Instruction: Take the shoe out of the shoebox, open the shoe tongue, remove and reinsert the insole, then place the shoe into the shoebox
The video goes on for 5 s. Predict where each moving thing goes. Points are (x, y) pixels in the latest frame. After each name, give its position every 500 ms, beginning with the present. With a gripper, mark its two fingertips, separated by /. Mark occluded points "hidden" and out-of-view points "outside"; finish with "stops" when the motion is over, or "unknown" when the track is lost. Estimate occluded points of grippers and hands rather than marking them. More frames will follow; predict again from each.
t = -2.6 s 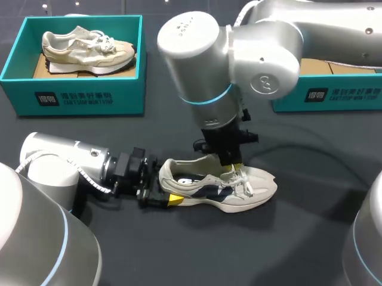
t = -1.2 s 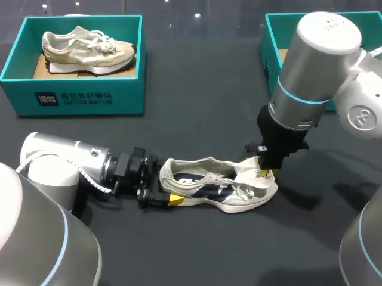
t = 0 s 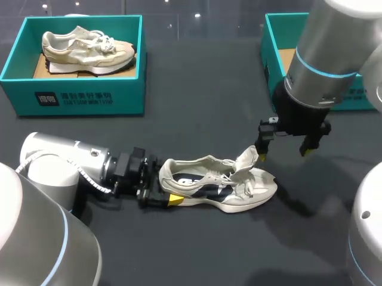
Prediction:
robot's right gripper: (263, 160)/(298, 156) (232, 141)/(266, 126) (206, 152)/(224, 132) (206, 146)/(207, 146) (202, 157)/(202, 157) (197, 158)/(197, 158) (185, 169)/(185, 168) (188, 173)/(187, 173) (191, 175)/(191, 175) (194, 180)/(194, 180) (202, 184)/(202, 184)

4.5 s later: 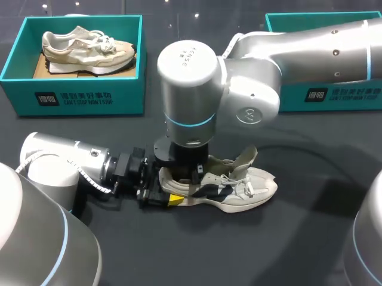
black insole with white logo: (215, 187) (215, 187) (215, 187) (215, 187) (215, 187) (215, 187) (215, 187) (216, 186) (216, 184) (216, 183) (209, 179)
robot's right gripper: (194, 180)/(194, 180) (202, 184)/(202, 184) (212, 185)/(212, 185) (214, 191)/(214, 180) (213, 192)/(213, 182) (212, 191)/(212, 189) (213, 192)/(213, 190) (219, 190)/(218, 189) (221, 184)/(220, 183) (221, 178)/(221, 177) (209, 170)/(208, 169)

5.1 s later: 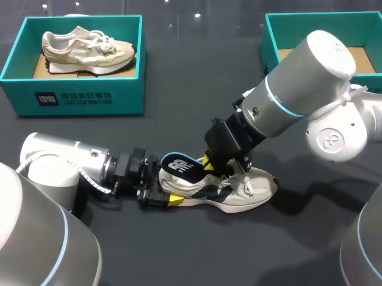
black insole with white logo: (207, 178) (202, 176) (199, 174) (199, 174) (199, 174) (199, 174) (199, 174) (199, 174) (199, 174) (194, 171) (186, 163)
robot's right gripper: (206, 169)/(205, 168) (201, 169)/(199, 165) (201, 173)/(194, 155) (200, 175)/(191, 147) (190, 174)/(186, 150) (189, 171)/(188, 158) (189, 175)/(188, 165) (191, 178)/(189, 170) (190, 176)/(188, 170) (182, 167)/(182, 166) (179, 165)/(179, 163)

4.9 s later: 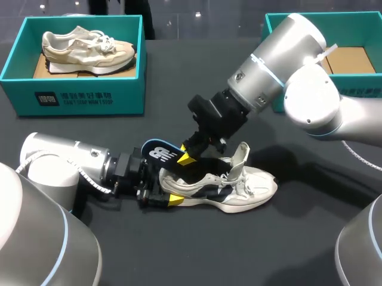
black insole with white logo: (189, 166) (178, 148) (178, 146) (196, 128) (208, 107) (224, 98) (240, 92) (253, 95) (272, 99) (280, 101) (283, 101)
robot's right gripper: (179, 165)/(179, 163) (162, 143)/(161, 142) (164, 142)/(164, 141) (178, 107)/(178, 106) (193, 101)/(193, 100) (216, 84)/(216, 83) (229, 78)/(229, 77) (248, 87)/(247, 86) (265, 85)/(265, 84) (275, 88)/(275, 87) (277, 90)/(277, 88)

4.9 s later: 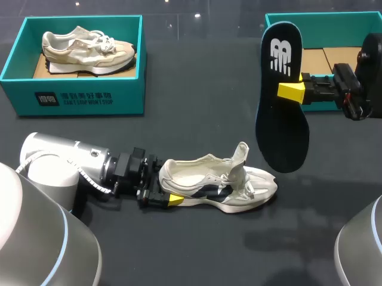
robot's left gripper: (187, 175)/(183, 199) (183, 174)/(181, 200) (169, 174)/(167, 201) (158, 173)/(153, 200) (154, 168)/(152, 196) (156, 162)/(152, 192) (169, 155)/(166, 185) (178, 152)/(176, 181) (183, 148)/(181, 177) (197, 144)/(197, 171) (204, 153)/(204, 172)

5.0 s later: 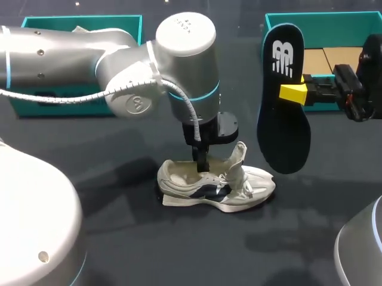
white sneaker with black logo: (215, 184) (216, 184) (216, 184) (214, 185) (207, 185) (198, 187) (192, 174) (196, 179) (199, 183) (204, 185) (211, 184)
robot's left gripper: (204, 153)/(204, 172) (204, 164)/(205, 176) (205, 170)/(205, 172) (206, 171)/(206, 172) (201, 166)/(200, 167) (195, 166)/(194, 167) (197, 154)/(196, 154) (199, 158)/(198, 158) (207, 166)/(206, 166) (214, 168)/(213, 168) (221, 170)/(220, 170)

